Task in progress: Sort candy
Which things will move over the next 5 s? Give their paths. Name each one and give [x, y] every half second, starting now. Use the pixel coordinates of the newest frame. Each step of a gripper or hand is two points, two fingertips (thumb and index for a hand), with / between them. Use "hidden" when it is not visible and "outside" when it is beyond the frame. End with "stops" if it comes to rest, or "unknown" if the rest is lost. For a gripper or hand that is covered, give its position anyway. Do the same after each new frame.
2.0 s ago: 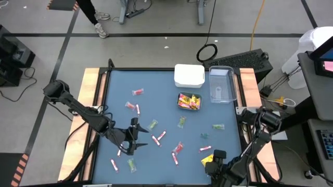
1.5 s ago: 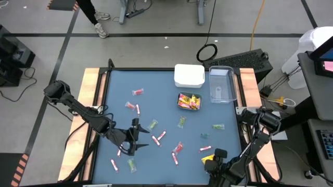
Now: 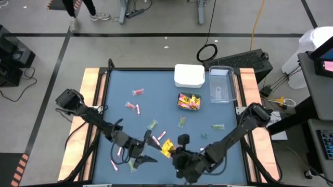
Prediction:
yellow candy packet: [168, 148] [164, 147] [168, 147] [159, 149] [160, 145] [162, 140] [163, 131] [173, 112] [184, 100] stops
hand on the left: outside outside outside outside outside outside outside outside [37, 4]/[36, 8] [56, 14]/[54, 18] [80, 22]/[78, 27]
robot's left gripper: [162, 150]/[158, 162] [163, 148]/[159, 157] [155, 144]/[153, 153] [147, 141]/[145, 150] stops
robot's right gripper: [168, 152]/[168, 151] [165, 151]/[165, 150] [170, 151]/[170, 151] [159, 152]/[159, 151] [160, 146]/[160, 145] [163, 144]/[163, 143] [164, 139]/[164, 138] [172, 114]/[172, 114] [183, 101]/[183, 100] [187, 101]/[187, 101] [188, 101]/[189, 100]

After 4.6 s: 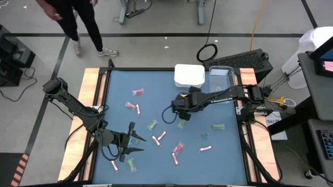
hand on the left: [60, 16]/[58, 20] [85, 24]/[83, 28] [111, 32]/[108, 36] [131, 26]/[128, 31] [147, 16]/[145, 21] [151, 9]/[148, 14] [128, 19]/[125, 24] [105, 28]/[102, 33] [92, 23]/[89, 28] [81, 15]/[79, 19] [70, 19]/[67, 24]
hand on the right: [92, 3]/[94, 6] outside outside outside outside [174, 2]/[176, 4] [150, 4]/[152, 6] [126, 6]/[128, 9] outside outside outside
robot's right gripper: [188, 101]/[188, 101] [188, 101]/[188, 100] [187, 103]/[188, 99] [188, 106]/[189, 102] [188, 103]/[188, 103] [192, 104]/[192, 104] [189, 103]/[189, 103] [189, 98]/[189, 98] [190, 100]/[190, 100] [185, 107]/[185, 107] [177, 135]/[177, 135]

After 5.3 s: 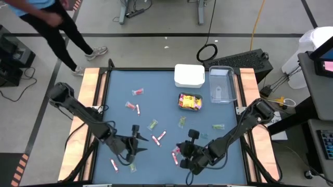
pink and white candy roll: [156, 140] [156, 140] [156, 140] [156, 141] [154, 143] [153, 145] [151, 146] [152, 144] [153, 143] stops
hand on the left: [62, 20]/[58, 25] [48, 32]/[45, 37] [46, 4]/[43, 8] outside outside outside outside outside outside outside outside
robot's left gripper: [149, 141]/[147, 149] [155, 143]/[152, 149] [156, 138]/[153, 144] [155, 140]/[154, 142] [153, 142]/[152, 144] [152, 143]/[151, 145] [152, 145]/[151, 147] [152, 144]/[152, 146] [153, 143]/[152, 144] stops
robot's right gripper: [177, 144]/[177, 144] [175, 143]/[175, 143] [175, 144]/[175, 144] [174, 145]/[174, 145] [174, 145]/[174, 145] [168, 147]/[168, 146] [157, 150]/[159, 142] [156, 149]/[157, 142] [155, 148]/[156, 142] [155, 145]/[156, 141] [156, 143]/[156, 142]

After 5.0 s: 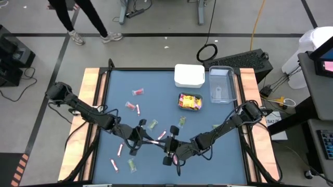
pink and white candy roll: [153, 142] [155, 144] [156, 147] [156, 147] [156, 147] [156, 146] [157, 132] [158, 118] [159, 110] hidden hidden
robot's left gripper: [154, 141]/[153, 143] [150, 142]/[149, 145] [146, 136]/[145, 139] [146, 135]/[145, 137] [146, 135]/[145, 137] [145, 134]/[144, 137] [144, 132]/[144, 134] [143, 123]/[143, 125] [142, 109]/[142, 112] [141, 105]/[142, 107] [141, 104]/[142, 106]
robot's right gripper: [156, 143]/[156, 141] [158, 145]/[158, 143] [161, 149]/[160, 148] [160, 148]/[160, 147] [160, 148]/[160, 147] [159, 147]/[159, 145] [157, 140]/[157, 139] [157, 130]/[158, 128] [164, 97]/[166, 96] [182, 76]/[183, 74] [187, 75]/[188, 74]

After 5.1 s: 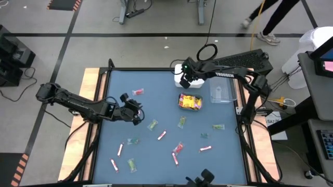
pink and white candy roll: [138, 110] [138, 110] [138, 110] [138, 110] [138, 110] [138, 110] [138, 110] [139, 111] [143, 111] stops
robot's left gripper: [141, 104]/[142, 106] [138, 105]/[140, 107] [138, 105]/[139, 107] [136, 107]/[138, 109] [139, 107]/[144, 111] [135, 108]/[141, 111] [136, 108]/[141, 112] [137, 111]/[139, 113] [142, 114]/[143, 114] [142, 113]/[144, 116] [141, 113]/[143, 117]
robot's right gripper: [187, 76]/[188, 75] [185, 78]/[188, 75] [181, 84]/[184, 80] [175, 109]/[178, 103] [172, 126]/[175, 120] stops

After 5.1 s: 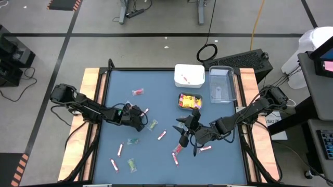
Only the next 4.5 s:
pink and white candy roll: [145, 112] [148, 115] [147, 117] [147, 116] [148, 116] [149, 117] [151, 118] [152, 120] [153, 122] [153, 123]
robot's left gripper: [142, 114]/[143, 117] [145, 116]/[146, 118] [145, 117]/[145, 119] [142, 116]/[143, 119] [145, 115]/[147, 120] [147, 118]/[147, 119] [150, 117]/[150, 119] [152, 120]/[152, 122] stops
robot's right gripper: [173, 125]/[176, 120] [171, 128]/[174, 122] [162, 130]/[164, 124] [160, 131]/[162, 126] [160, 132]/[161, 126] [160, 132]/[161, 126] [160, 129]/[162, 123] [156, 123]/[159, 113] [155, 125]/[156, 117] [153, 124]/[153, 119]

